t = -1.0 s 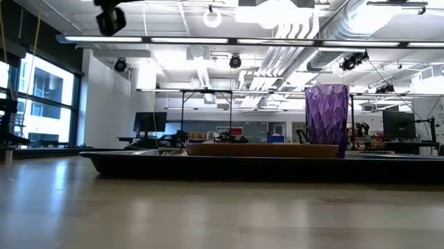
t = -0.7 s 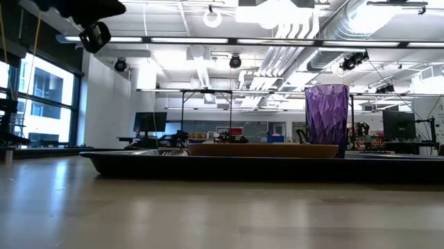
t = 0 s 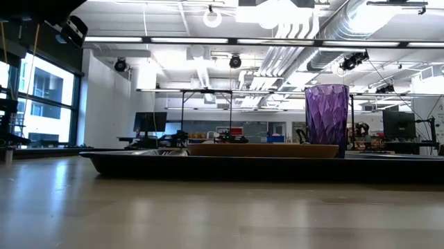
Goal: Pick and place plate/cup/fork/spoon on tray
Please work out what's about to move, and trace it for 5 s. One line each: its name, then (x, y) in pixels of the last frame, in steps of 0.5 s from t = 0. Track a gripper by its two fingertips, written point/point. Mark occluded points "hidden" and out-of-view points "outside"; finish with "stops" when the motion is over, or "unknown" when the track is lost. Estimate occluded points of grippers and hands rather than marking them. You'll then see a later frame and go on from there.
robot's left gripper: outside (93, 35)/(93, 35) (98, 46)/(98, 46) stops
robot's right gripper: outside outside outside outside outside outside outside (366, 18)/(361, 25) (350, 39)/(346, 44) (351, 55)/(347, 61) (350, 57)/(347, 62)

